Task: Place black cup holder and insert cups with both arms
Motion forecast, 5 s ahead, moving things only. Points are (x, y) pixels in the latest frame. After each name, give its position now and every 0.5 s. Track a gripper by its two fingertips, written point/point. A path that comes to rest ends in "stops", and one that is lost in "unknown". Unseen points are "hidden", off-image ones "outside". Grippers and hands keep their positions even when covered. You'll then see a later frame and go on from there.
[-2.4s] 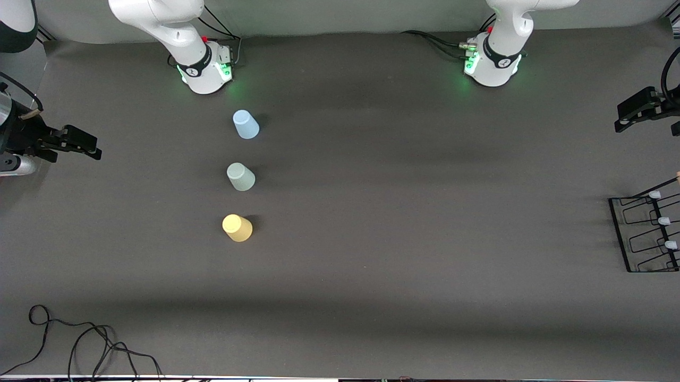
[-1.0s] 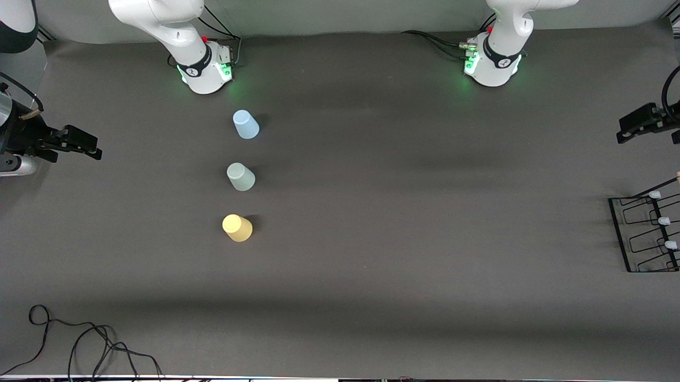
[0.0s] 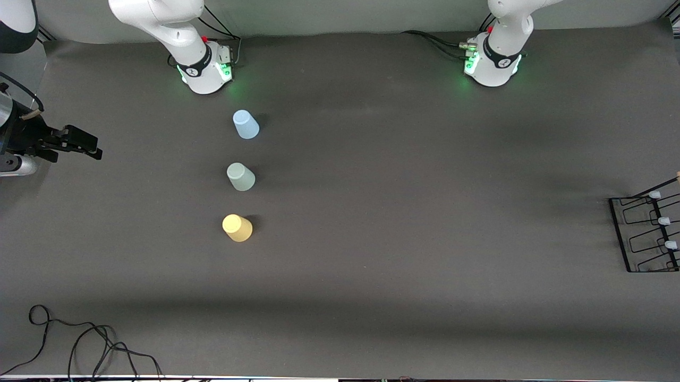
black wire cup holder with wooden handle: (650, 228) (650, 228) (650, 228) (650, 228) (639, 222) (591, 207) (504, 203) (420, 195) (381, 194) (368, 198) (368, 200)
robot's left gripper: outside outside outside outside (668, 213)/(675, 213) (613, 198)/(620, 198) (517, 192)/(523, 192) (422, 179)/(428, 179) (377, 178)/(383, 178) (365, 184)/(371, 184) (359, 186)/(375, 184)
robot's right gripper: (59, 158)/(99, 156) (59, 157)/(100, 155) (59, 157)/(100, 155) (59, 157)/(100, 155) (59, 157)/(99, 155) (59, 157)/(99, 155) (58, 157)/(99, 155) (58, 154)/(99, 152) (77, 148)/(114, 146) (138, 156)/(172, 159) (187, 163)/(218, 168)

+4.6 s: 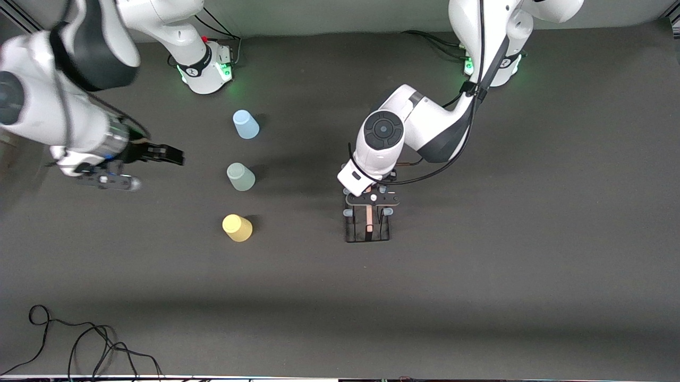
pale green cup: (241, 176) (241, 176) (241, 176) (242, 176) (242, 176) (256, 174) (288, 167) (329, 170) (341, 173) stops
robot's left gripper: (365, 185)/(370, 185) (357, 186)/(377, 184) (383, 189)/(418, 181) (477, 182)/(518, 179) (553, 172)/(599, 175) (594, 163)/(643, 165) (594, 165)/(642, 167) (601, 160)/(649, 162) (608, 155)/(656, 156) (605, 152)/(653, 153) (603, 152)/(651, 152)
robot's right gripper: (150, 158)/(183, 162) (190, 164)/(219, 169) (205, 170)/(233, 174) (221, 175)/(247, 178) (230, 176)/(249, 178) (226, 167)/(245, 171) (265, 159)/(285, 166) (321, 164)/(341, 173) (332, 165)/(352, 173) (333, 165)/(353, 173) (325, 167)/(353, 178)

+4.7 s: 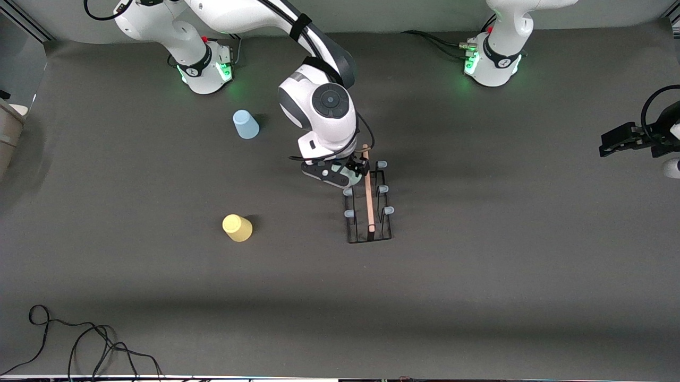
yellow cup: (237, 227) (237, 227) (237, 227) (237, 227) (237, 226) (238, 224) (239, 222) (258, 217) (288, 211) (321, 210) (335, 215)
robot's left gripper: (603, 152)/(652, 152) (601, 150)/(649, 149) (599, 149)/(647, 149) (597, 150)/(644, 150) (595, 152)/(641, 152) (591, 153)/(637, 153) (591, 154)/(636, 154) (590, 154)/(635, 154) (579, 166)/(624, 168) (582, 166)/(627, 168) (587, 160)/(634, 162)
robot's right gripper: (329, 164)/(356, 174) (305, 171)/(335, 182) (233, 203)/(267, 209) (202, 226)/(234, 227) (221, 230)/(249, 231) (225, 229)/(250, 229) (227, 226)/(247, 226) (228, 220)/(250, 221) (279, 208)/(301, 213) (306, 207)/(328, 216) (328, 212)/(348, 223)

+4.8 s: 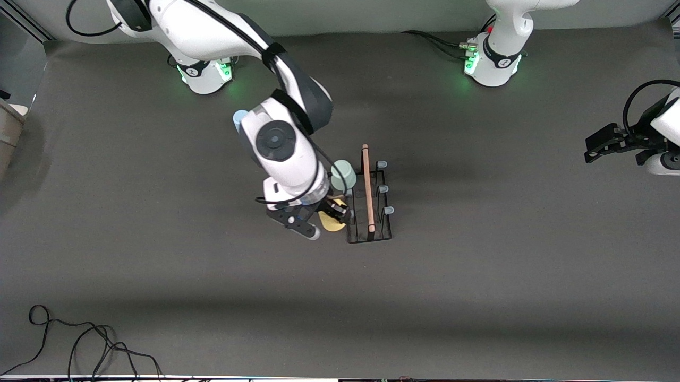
yellow cup: (333, 214) (339, 215) (345, 216) stops
robot's right gripper: (320, 210)/(341, 221) (332, 213)/(352, 223) (336, 214)/(356, 223) (335, 213)/(358, 224) (322, 208)/(349, 220) (235, 184)/(270, 190) (157, 162)/(194, 162) (126, 155)/(162, 155) (104, 159)/(142, 161) (97, 160)/(135, 162) (94, 159)/(132, 161)

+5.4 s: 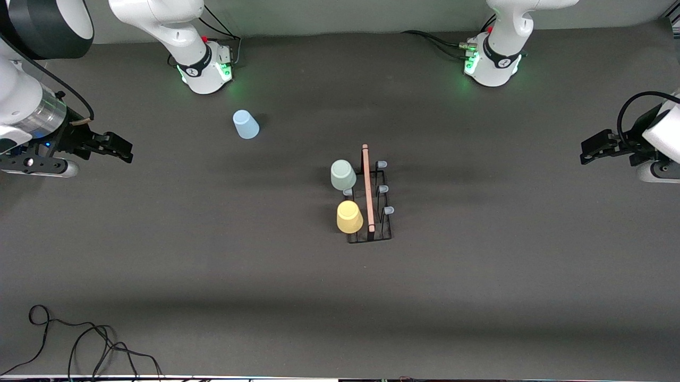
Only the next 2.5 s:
robot's right gripper: (89, 156)/(128, 159) (61, 158)/(102, 159) (74, 155)/(115, 157) (81, 154)/(119, 158) (83, 154)/(120, 158) (86, 157)/(123, 160)

